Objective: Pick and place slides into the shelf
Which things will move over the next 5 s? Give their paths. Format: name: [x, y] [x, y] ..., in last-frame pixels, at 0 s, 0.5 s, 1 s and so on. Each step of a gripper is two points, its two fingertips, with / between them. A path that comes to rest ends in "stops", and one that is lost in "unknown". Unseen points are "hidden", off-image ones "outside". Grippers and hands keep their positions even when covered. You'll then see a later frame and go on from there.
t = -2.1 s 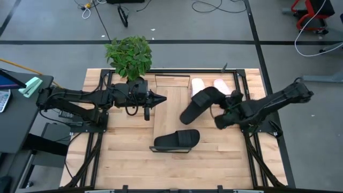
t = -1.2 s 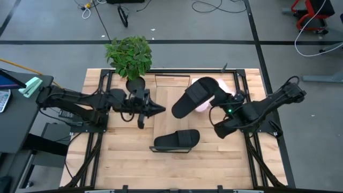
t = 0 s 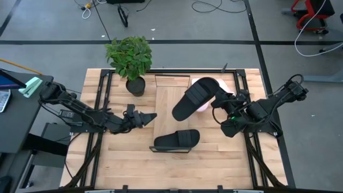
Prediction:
black slide sandal: [196, 99] [189, 96] [182, 94] [175, 92] [174, 92] [177, 100] [180, 110] [175, 114] [173, 116] [170, 118] [175, 120]
robot's left gripper: [157, 115]/[157, 114] [159, 108]/[159, 106] [160, 108]/[160, 106] [160, 104]/[160, 102] [160, 103]/[160, 102] [161, 105]/[161, 104] [162, 115]/[162, 115] [159, 117]/[160, 117] [156, 117]/[157, 118] [156, 117]/[157, 118] [161, 120]/[162, 121]
robot's right gripper: [215, 84]/[216, 84] [209, 79]/[211, 79] [201, 76]/[202, 76] [194, 75]/[195, 75] [192, 76]/[194, 76] [190, 78]/[195, 78] [196, 78]/[202, 76] [197, 82]/[202, 79] [197, 82]/[202, 80] [195, 84]/[200, 81] [194, 85]/[199, 82]

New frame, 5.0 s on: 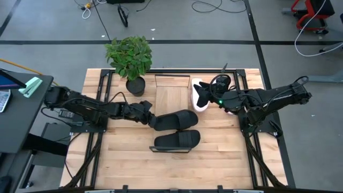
robot's left gripper: [161, 120]/[162, 121] [161, 121]/[162, 121] [161, 124]/[162, 124] [160, 124]/[162, 126] [160, 124]/[163, 126] [158, 122]/[162, 124] [156, 122]/[160, 125] [156, 121]/[160, 124] [155, 118]/[158, 120] [156, 110]/[156, 113] [150, 105]/[148, 108]
robot's right gripper: [194, 85]/[199, 82] [194, 85]/[200, 83] [194, 85]/[200, 83] [195, 86]/[200, 84] [195, 86]/[200, 84] [195, 86]/[200, 84] [196, 87]/[201, 84] [197, 89]/[203, 87] [200, 88]/[206, 88] [201, 100]/[206, 97] [209, 100]/[215, 100]

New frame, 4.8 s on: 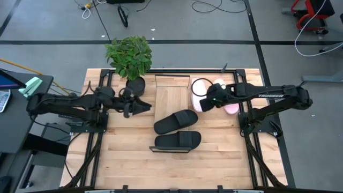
robot's left gripper: [151, 106]/[150, 109] [150, 103]/[148, 107] [149, 94]/[148, 97] [148, 86]/[148, 87] stops
robot's right gripper: [205, 104]/[211, 102] [209, 99]/[216, 99] [212, 94]/[218, 93] [214, 96]/[219, 92] [215, 95]/[220, 91] [222, 96]/[228, 93] [224, 94]/[229, 91] [226, 91]/[232, 90] [229, 98]/[235, 95] [237, 116]/[240, 111] [230, 120]/[233, 112]

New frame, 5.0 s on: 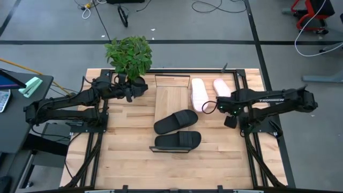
pink slide sandal: [226, 96] [226, 96] [226, 96] [227, 96] [229, 96] [232, 95] [228, 94] [216, 94] [203, 94] [188, 96] [182, 99]
robot's left gripper: [148, 86]/[148, 88] [148, 86]/[148, 88] [148, 86]/[148, 88] [148, 86]/[148, 88] [148, 87]/[148, 89] [148, 87]/[148, 89] [148, 87]/[148, 89] [147, 86]/[148, 89] [137, 85]/[137, 89] [129, 87]/[129, 92] [129, 90]/[130, 95]
robot's right gripper: [230, 120]/[233, 112] [230, 118]/[235, 110] [229, 117]/[234, 109] [228, 116]/[232, 110] [230, 115]/[231, 114] [232, 114]/[232, 113] [226, 103]/[226, 103] [210, 91]/[211, 91] [183, 96]/[184, 96] [169, 96]/[169, 96] [165, 100]/[165, 101]

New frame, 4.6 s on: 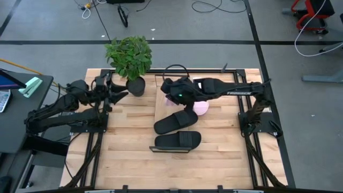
pink slide sandal: [185, 96] [181, 99] [176, 102] [173, 104] [173, 105] [173, 105] [173, 105] [173, 105] [173, 103] [172, 100] [171, 99]
robot's right gripper: [167, 96]/[167, 97] [163, 101]/[163, 101] [156, 103]/[156, 103] [153, 105]/[154, 105] [152, 103]/[154, 105] [153, 105]/[154, 106] [154, 107]/[155, 107] [152, 106]/[155, 108] [151, 103]/[155, 105] [152, 101]/[156, 102] [168, 92]/[172, 92]

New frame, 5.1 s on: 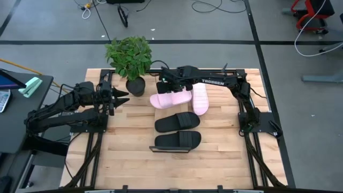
pink slide sandal: [170, 99] [170, 99] [169, 100] [169, 102] [170, 106] [170, 108] stops
robot's right gripper: [168, 90]/[172, 90] [169, 93]/[173, 92] [163, 98]/[167, 98] [166, 99]/[166, 99] [166, 107]/[166, 107] [164, 108]/[164, 108] [164, 109]/[165, 109] [163, 108]/[166, 109] [168, 104]/[172, 104] [196, 99]/[200, 99] [203, 105]/[206, 107]

